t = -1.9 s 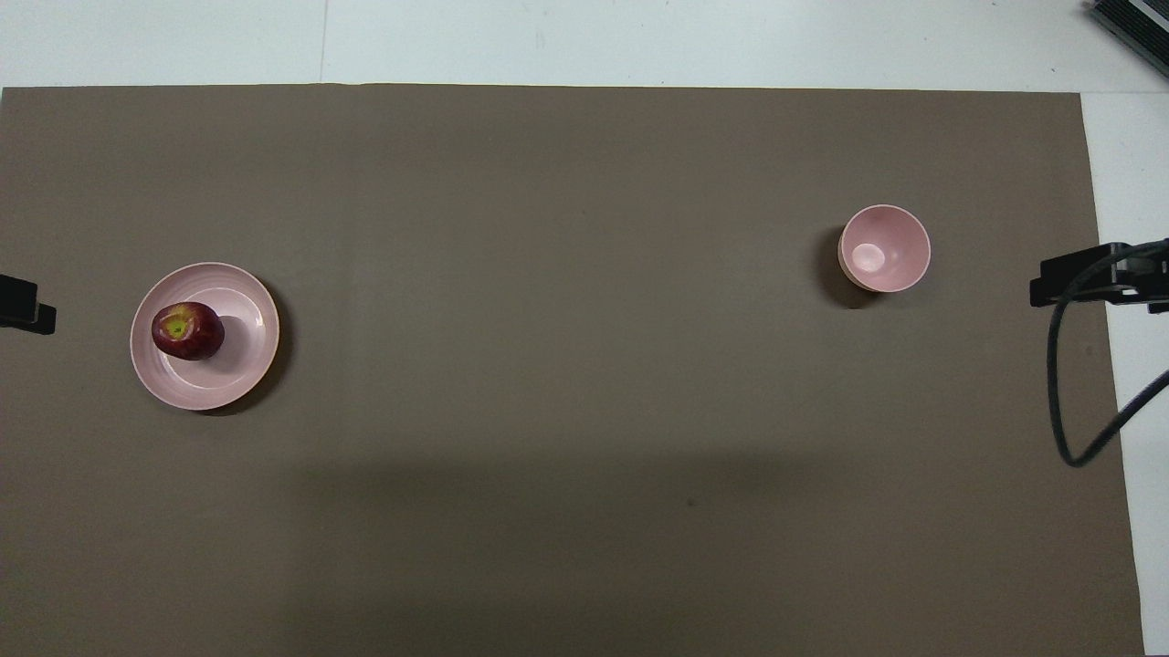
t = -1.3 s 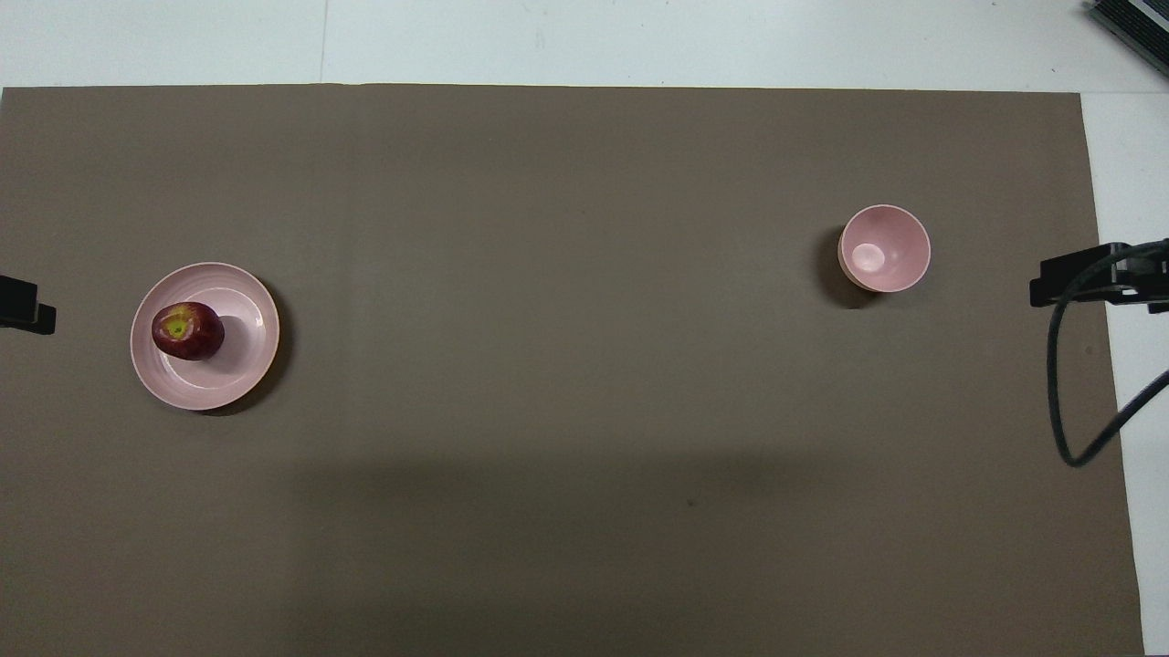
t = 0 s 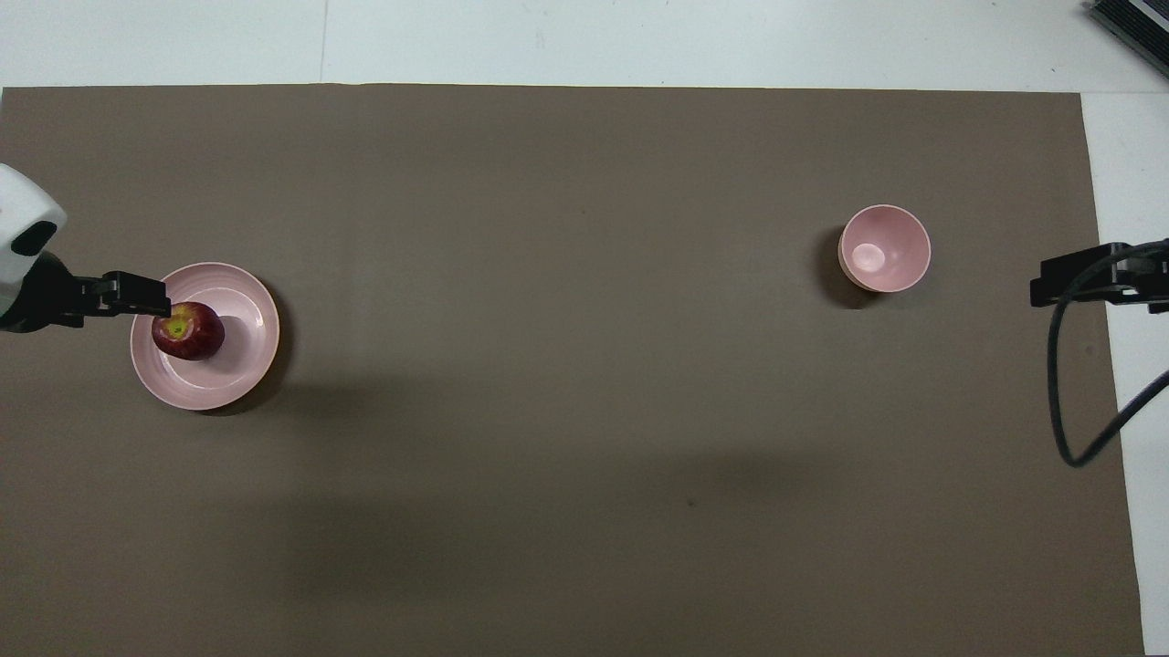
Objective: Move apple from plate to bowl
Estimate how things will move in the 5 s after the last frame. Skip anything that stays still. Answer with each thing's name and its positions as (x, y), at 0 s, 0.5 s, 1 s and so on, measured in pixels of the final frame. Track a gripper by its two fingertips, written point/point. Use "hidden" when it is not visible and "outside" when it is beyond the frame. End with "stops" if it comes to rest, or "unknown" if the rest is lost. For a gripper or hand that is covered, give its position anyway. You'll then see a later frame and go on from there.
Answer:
red apple: (188, 330) (188, 330) (188, 330) (182, 328) (173, 316) (146, 266) (179, 261) (246, 277) (349, 297) (472, 299) (609, 308)
robot's left gripper: (163, 308)/(80, 317) (211, 311)/(140, 319) (224, 330)/(159, 336) (209, 327)/(152, 332) (174, 282)/(110, 287) (201, 262)/(135, 264) (210, 256)/(146, 266) (277, 264)/(227, 296) (380, 281)/(339, 328) (490, 256)/(462, 332) (637, 261)/(613, 349)
robot's right gripper: (1149, 300)/(1038, 293) (1152, 300)/(1042, 293) (1153, 300)/(1042, 293) (1153, 300)/(1042, 293) (1153, 300)/(1042, 293) (1153, 300)/(1042, 293) (1153, 300)/(1042, 293) (1153, 300)/(1042, 293) (1119, 303)/(1016, 294) (1003, 301)/(923, 271) (870, 323)/(807, 290)

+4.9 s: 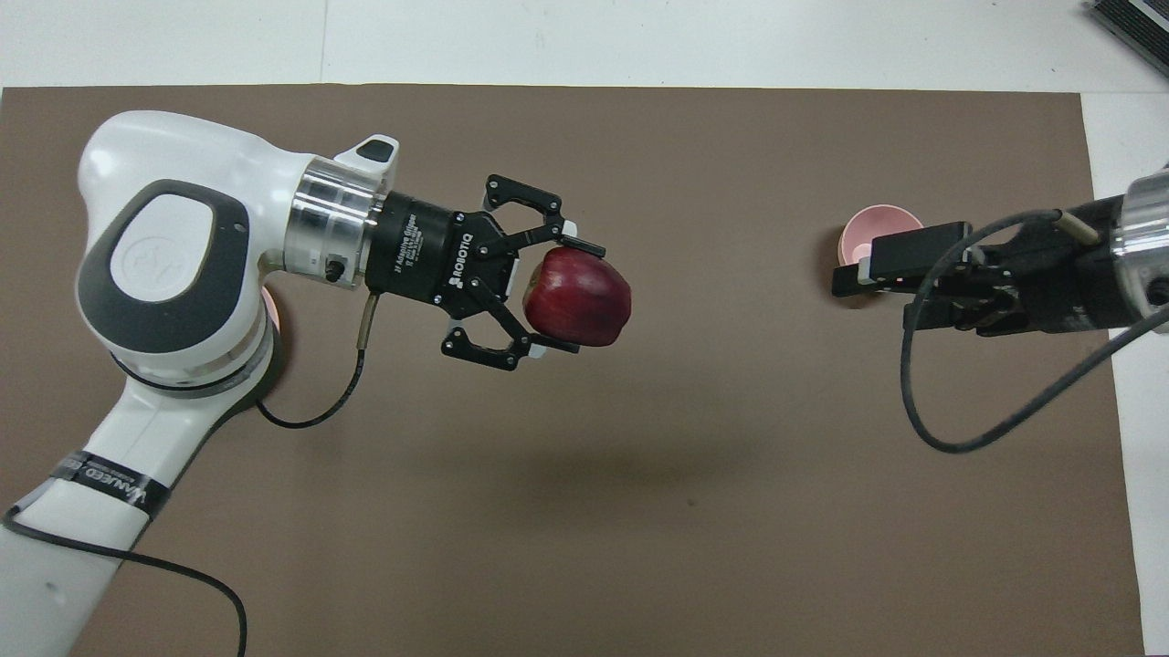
red apple: (577, 297) (694, 334) (716, 334) (751, 345) (758, 345) (762, 344) (796, 331) (866, 313) (895, 291) (895, 269) (897, 252)
robot's left gripper: (599, 256)/(574, 341) (717, 289)/(693, 382) (740, 286)/(722, 382) (776, 297)/(757, 398) (783, 297)/(765, 397) (780, 286)/(761, 401) (739, 273)/(720, 381) (680, 316)/(640, 399) (580, 302)/(541, 374) (464, 259)/(425, 325) (300, 185)/(278, 264)
robot's right gripper: (904, 315)/(838, 282) (816, 340)/(769, 309) (802, 349)/(776, 311) (761, 345)/(741, 301) (752, 356)/(733, 317) (749, 355)/(732, 320) (780, 340)/(765, 301) (872, 328)/(845, 293) (906, 301)/(858, 278) (929, 257)/(871, 248) (927, 237)/(868, 234)

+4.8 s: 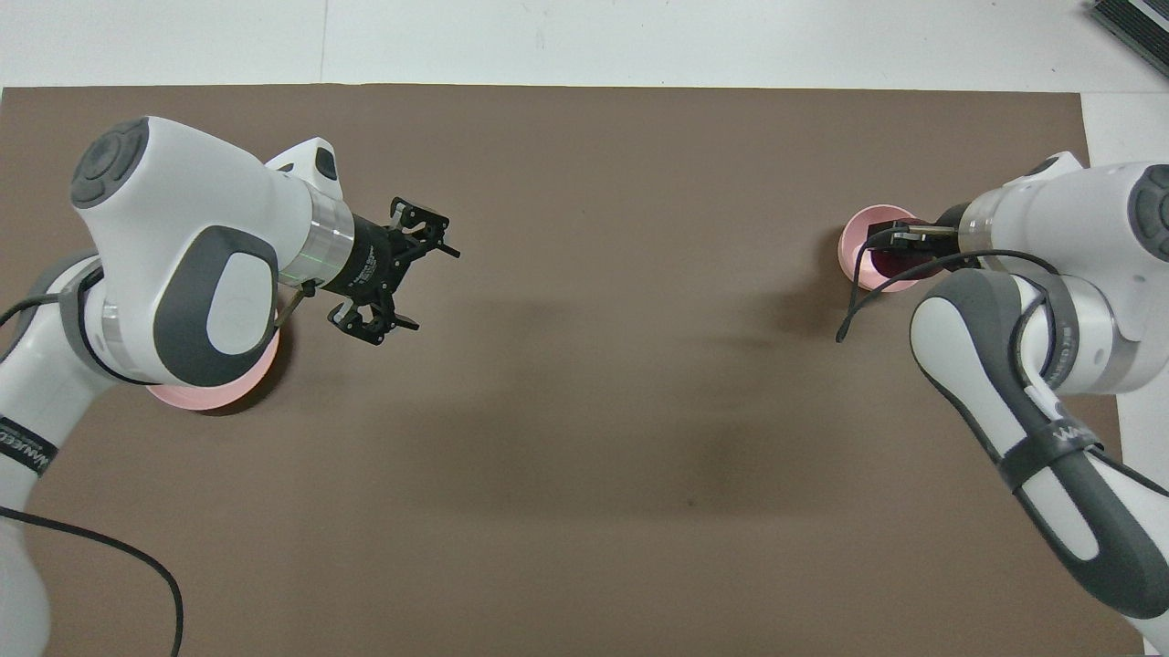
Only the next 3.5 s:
red apple: (900, 254) (893, 250) (886, 246) (882, 249) (877, 257) stops
robot's left gripper: (392, 222)/(362, 294) (230, 181)/(214, 263) (236, 179)/(213, 261) (218, 183)/(164, 247) (183, 214)/(108, 250) (147, 249)/(65, 267) (115, 301)/(15, 305) (74, 328)/outside
robot's right gripper: (931, 240)/(872, 236) (922, 231)/(864, 231) (921, 239)/(864, 240) (930, 238)/(862, 239) (961, 214)/(887, 213) (1040, 221)/(949, 216) (1131, 280)/(1022, 273) (1123, 308)/(1015, 300)

